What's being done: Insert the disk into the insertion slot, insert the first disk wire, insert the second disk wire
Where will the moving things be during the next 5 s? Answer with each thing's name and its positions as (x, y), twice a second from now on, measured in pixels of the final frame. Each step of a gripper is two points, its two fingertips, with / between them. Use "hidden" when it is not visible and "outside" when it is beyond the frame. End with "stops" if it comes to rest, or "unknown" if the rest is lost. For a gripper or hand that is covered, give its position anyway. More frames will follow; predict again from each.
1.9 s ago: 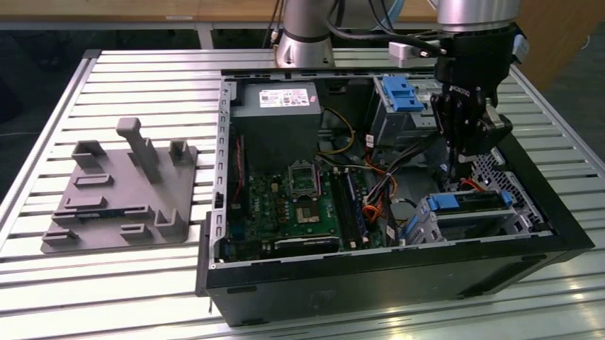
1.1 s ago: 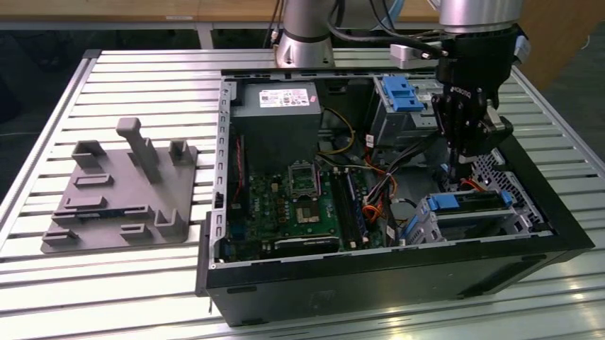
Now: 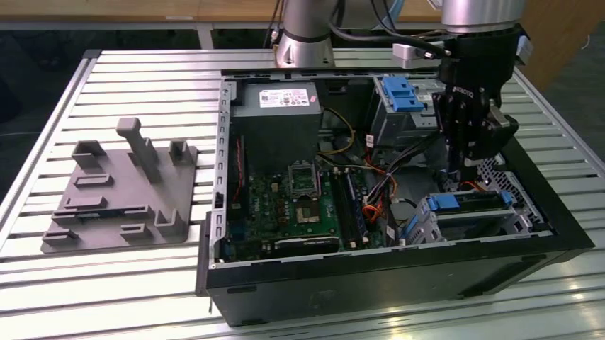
gripper: (455, 172)/(465, 180) (457, 172)/(467, 181) (456, 173)/(466, 182) (455, 174)/(464, 182) (451, 172)/(460, 181) (447, 168)/(455, 177) (446, 169)/(455, 179) (447, 171)/(456, 180) (447, 171)/(456, 181) (447, 172)/(455, 180) (450, 175)/(452, 177)

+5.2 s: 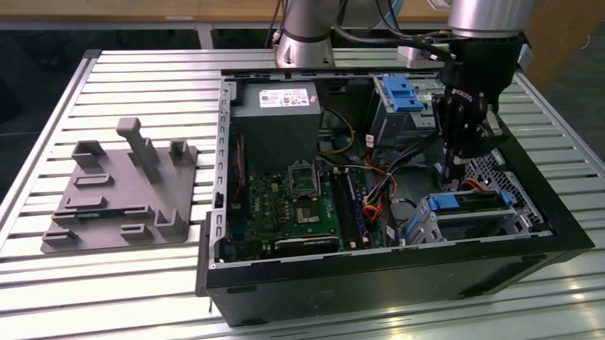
gripper: (450, 176)/(452, 177) (450, 176)/(452, 177) (451, 176)/(452, 177) (453, 176)/(455, 177) (456, 170)/(464, 178) (455, 164)/(469, 177) (454, 158)/(468, 172) (446, 159)/(460, 173) stops

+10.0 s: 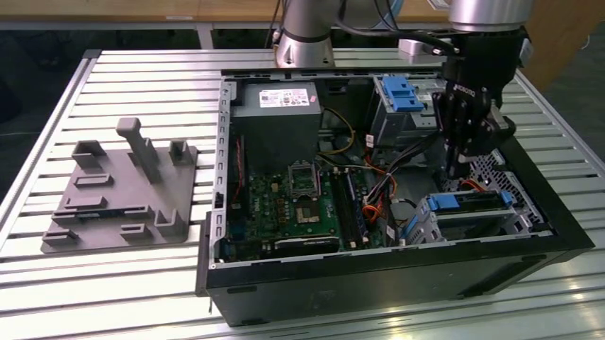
gripper: (452, 172)/(456, 176) (451, 172)/(455, 176) (446, 166)/(450, 170) (445, 160)/(449, 164) (444, 154)/(448, 159) (445, 150)/(448, 155) (448, 151)/(451, 156) (451, 156)/(455, 162) (455, 161)/(458, 167) stops

